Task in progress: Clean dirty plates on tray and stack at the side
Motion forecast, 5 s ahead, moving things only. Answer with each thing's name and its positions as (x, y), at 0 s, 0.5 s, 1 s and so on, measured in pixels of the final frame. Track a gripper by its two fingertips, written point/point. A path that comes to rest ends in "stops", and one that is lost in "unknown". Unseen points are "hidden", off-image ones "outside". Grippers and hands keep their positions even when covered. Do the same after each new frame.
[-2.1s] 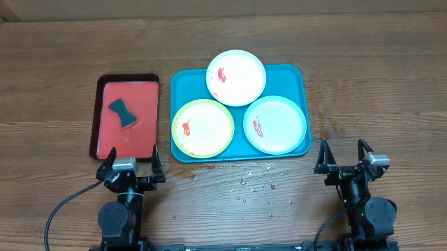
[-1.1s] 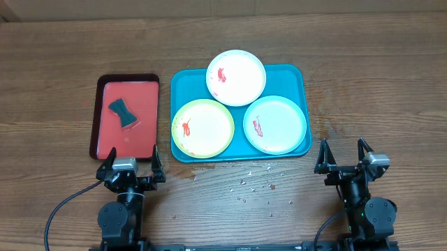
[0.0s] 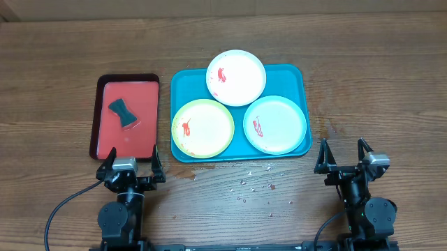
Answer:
robot's left gripper: (115, 149)/(153, 146) (115, 149)/(153, 146) (111, 139)/(152, 139) (97, 132)/(150, 138) (120, 74)/(163, 87) (92, 80)/(134, 72) (85, 106)/(114, 84) (100, 114)/(123, 97) (111, 117)/(133, 101) (112, 114)/(131, 101) (112, 115)/(130, 104)

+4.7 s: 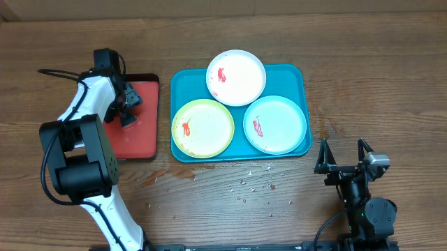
robot's left gripper: (112, 116)/(131, 104) (113, 114)/(129, 104) (116, 112)/(123, 107) (107, 121)/(133, 105) (123, 116)/(133, 110) (129, 125)/(136, 120) (119, 122)/(144, 106) (122, 105)/(124, 104) (121, 120)/(133, 112) (118, 131)/(140, 118) (117, 127)/(140, 114)

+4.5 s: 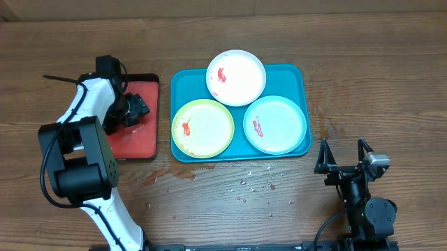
dark green and pink sponge: (127, 116) (123, 110) (120, 105) (116, 99) (119, 104) (123, 109) (123, 108) (124, 91) (134, 84) (192, 109) (196, 116)
robot's left gripper: (118, 131)/(140, 118) (117, 127)/(140, 114) (126, 119)/(129, 118) (117, 103)/(117, 103) (112, 90)/(112, 90) (112, 84)/(112, 84) (129, 120)/(129, 120) (123, 94)/(123, 94) (127, 92)/(127, 92) (195, 106)/(196, 106) (203, 120)/(203, 120)
robot's right gripper: (323, 141)/(359, 141) (323, 141)/(359, 141) (323, 141)/(359, 141) (323, 141)/(359, 141) (323, 141)/(359, 141) (323, 141)/(359, 141) (323, 141)/(359, 141) (323, 141)/(359, 141) (323, 141)/(359, 141) (323, 141)/(359, 141) (332, 135)/(369, 135)

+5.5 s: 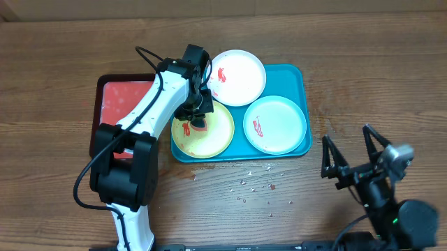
dark green and pink sponge: (197, 119) (198, 117) (198, 117) (198, 118) (197, 118) (197, 119) (198, 124) (197, 128) (189, 130) (182, 112) (190, 120)
robot's left gripper: (199, 116)/(200, 116) (200, 114)/(200, 114) (200, 114)/(200, 114) (200, 115)/(200, 115) (199, 115)/(199, 115) (200, 115)/(200, 115) (195, 125)/(205, 123) (200, 125)/(201, 125) (189, 131)/(189, 131) (181, 110)/(181, 110) (197, 121)/(197, 121)
robot's right gripper: (325, 138)/(363, 128) (286, 85)/(305, 76) (233, 108)/(250, 106) (227, 97)/(249, 96) (228, 108)/(241, 107) (223, 121)/(234, 118) (225, 121)/(233, 119) (225, 121)/(233, 119) (226, 121)/(232, 120) stops

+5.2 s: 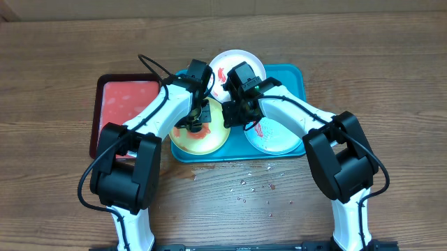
dark green and pink sponge: (193, 123) (183, 116) (194, 117) (186, 125) (173, 99) (126, 91) (111, 96) (104, 100) stops
yellow plate: (199, 126) (208, 125) (209, 126) (209, 126) (206, 117) (206, 101) (209, 93) (203, 100) (226, 81) (296, 64) (335, 71)
robot's left gripper: (192, 122)/(192, 122) (178, 105)/(178, 105) (201, 123)/(201, 123) (182, 127)/(182, 127) (177, 88)/(178, 88) (120, 89)/(120, 89) (110, 93)/(111, 93) (95, 99)/(96, 99) stops
robot's right gripper: (231, 122)/(231, 122) (240, 120)/(240, 120) (240, 119)/(241, 119) (240, 119)/(240, 119) (236, 111)/(236, 111) (234, 81)/(234, 81) (221, 71)/(221, 71) (219, 73)/(219, 73) (245, 60)/(245, 60) (344, 64)/(344, 64) (366, 83)/(368, 84)

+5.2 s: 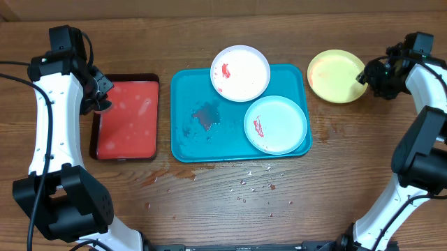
dark green and pink sponge: (101, 102) (102, 101) (103, 100) (103, 100) (122, 96) (153, 90) (184, 87) (199, 94) (201, 100) (200, 100) (198, 100)
white plate: (240, 73) (240, 73) (237, 75) (230, 78) (217, 88) (207, 97) (204, 103) stops
robot's left gripper: (97, 100)/(97, 100) (98, 99)/(99, 99) (99, 99)/(99, 99) (99, 98)/(99, 98) (113, 91)/(113, 91) (148, 80)/(149, 80) (188, 88)/(188, 88) (208, 92)/(208, 92) (196, 101)/(196, 101) (180, 99)/(181, 99) (200, 100)/(200, 100)
robot's right gripper: (354, 79)/(371, 88) (287, 59)/(301, 62) (256, 68)/(274, 67) (256, 76)/(260, 75) (230, 104)/(234, 104) (230, 102)/(236, 102) (234, 103)/(234, 103) stops

